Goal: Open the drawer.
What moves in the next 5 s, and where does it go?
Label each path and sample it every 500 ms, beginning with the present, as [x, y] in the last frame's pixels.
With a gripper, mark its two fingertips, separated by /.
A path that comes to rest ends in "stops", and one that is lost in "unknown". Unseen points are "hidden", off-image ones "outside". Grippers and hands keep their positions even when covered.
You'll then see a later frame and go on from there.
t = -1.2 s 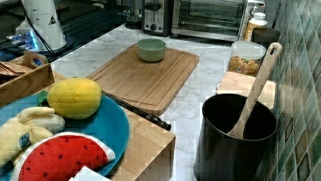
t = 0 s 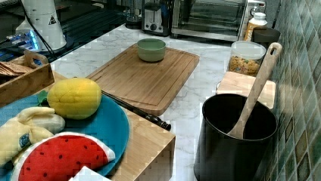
wooden drawer with black handle: [79, 139] [79, 139] [79, 139] [79, 139] [79, 139] [79, 139] [79, 139] [79, 139] [79, 139] [83, 136] [100, 123]
black robot gripper: outside [148, 62]/[169, 54] [143, 69]/[165, 61] [137, 78]/[160, 70] [129, 86]/[154, 78] [120, 92]/[148, 84] [111, 97]/[142, 90] [111, 102]/[142, 99] [107, 104]/[135, 107] [106, 99]/[132, 104] [123, 90]/[149, 95]

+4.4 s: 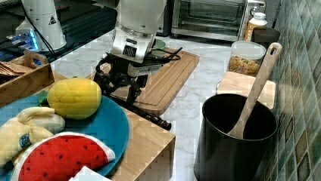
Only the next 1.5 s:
wooden drawer with black handle: [79, 139] [96, 126] [113, 113] [131, 100]
black robot gripper: [103, 101]/[128, 106] [120, 92]/[145, 97] [137, 83]/[163, 88] [154, 74]/[180, 79]

